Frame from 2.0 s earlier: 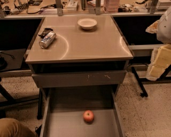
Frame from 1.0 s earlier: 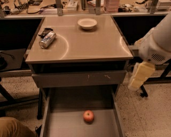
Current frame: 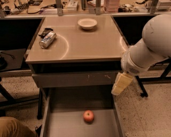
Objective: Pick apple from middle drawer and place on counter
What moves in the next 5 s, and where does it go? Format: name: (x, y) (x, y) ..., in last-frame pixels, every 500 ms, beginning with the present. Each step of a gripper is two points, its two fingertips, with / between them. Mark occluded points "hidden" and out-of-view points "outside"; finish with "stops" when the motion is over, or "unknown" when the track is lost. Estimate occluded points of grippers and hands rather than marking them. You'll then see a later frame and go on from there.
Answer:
robot gripper: (115, 94)/(122, 54) (107, 101)/(114, 64) (99, 110)/(108, 77) (95, 113)/(105, 83) (93, 111)/(105, 81) (90, 116)/(102, 87) (88, 121)/(99, 95) (87, 123)/(98, 98) (86, 124)/(97, 98) (85, 125)/(95, 100) (83, 127)/(93, 102)

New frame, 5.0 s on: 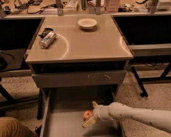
red apple: (88, 116) (88, 116) (88, 116) (88, 116) (87, 117) (87, 116) (87, 115) (87, 111) (87, 110) (89, 101) (92, 89)
robot gripper: (83, 127)/(93, 102) (82, 128)/(92, 103) (82, 128)/(92, 105) (82, 127)/(90, 107) (82, 123)/(87, 110) (83, 123)/(87, 110) (82, 121)/(87, 108) (82, 118)/(87, 104) (82, 117)/(87, 102) (83, 108)/(89, 93) (85, 96)/(92, 81)

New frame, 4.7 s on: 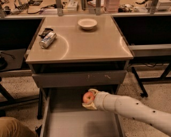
red apple: (89, 98) (93, 85) (94, 78) (94, 69) (96, 50) (98, 38) (98, 35) (95, 40) (94, 40) stops
robot gripper: (83, 105)/(89, 90) (86, 91)/(93, 77) (87, 85)/(94, 70) (87, 76)/(94, 60) (89, 58)/(95, 42) (91, 45)/(97, 30) (92, 41)/(97, 28) (90, 46)/(95, 34) (89, 46)/(95, 34) (89, 46)/(95, 34) (89, 49)/(97, 33)

